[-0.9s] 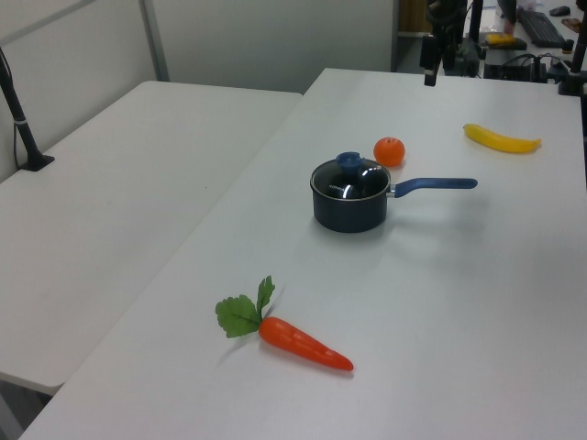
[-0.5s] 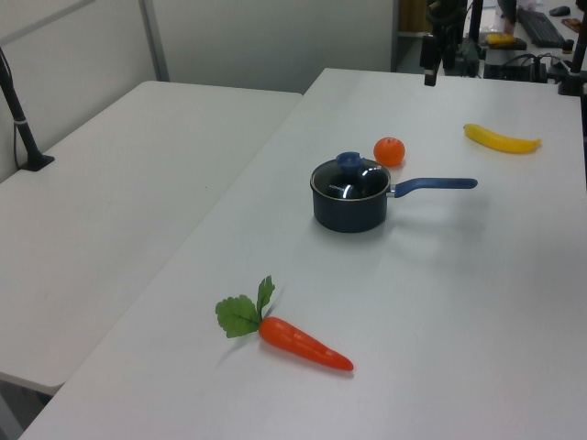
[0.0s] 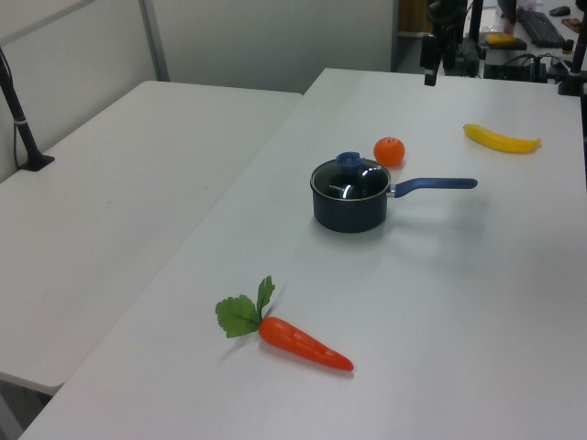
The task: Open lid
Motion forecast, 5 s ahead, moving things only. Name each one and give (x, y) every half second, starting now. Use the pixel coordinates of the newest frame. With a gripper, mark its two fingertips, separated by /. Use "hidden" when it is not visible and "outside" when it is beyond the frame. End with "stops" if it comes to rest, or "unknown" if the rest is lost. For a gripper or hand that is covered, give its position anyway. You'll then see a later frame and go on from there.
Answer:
glass pot lid with blue knob: (350, 177) (350, 177) (350, 177) (350, 177) (350, 177) (350, 177) (350, 177) (350, 177) (350, 177) (351, 174) (355, 155)
gripper: (447, 69)/(430, 85) (448, 68)/(431, 85) (448, 68)/(431, 85) (447, 66)/(430, 82) (427, 71)/(403, 83) (393, 106)/(359, 112) (377, 137)/(343, 144) (373, 154)/(339, 164) (367, 155)/(333, 164) (359, 164)/(336, 170) (357, 146)/(335, 152)

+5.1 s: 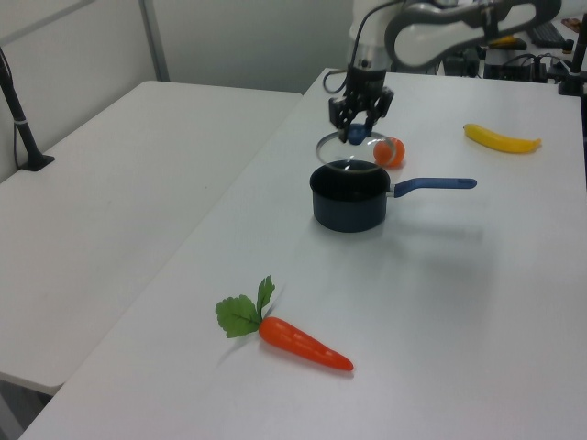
glass pot lid with blue knob: (356, 150) (424, 128) (446, 148) (449, 155) (449, 163) stops
gripper: (365, 136)/(343, 141) (430, 114)/(411, 120) (452, 135)/(435, 142) (456, 142)/(440, 149) (454, 151)/(438, 158) (456, 151)/(438, 160) (456, 104)/(432, 115) (469, 80)/(447, 92) (469, 82)/(447, 95) (469, 78)/(448, 91) (471, 61)/(456, 74)

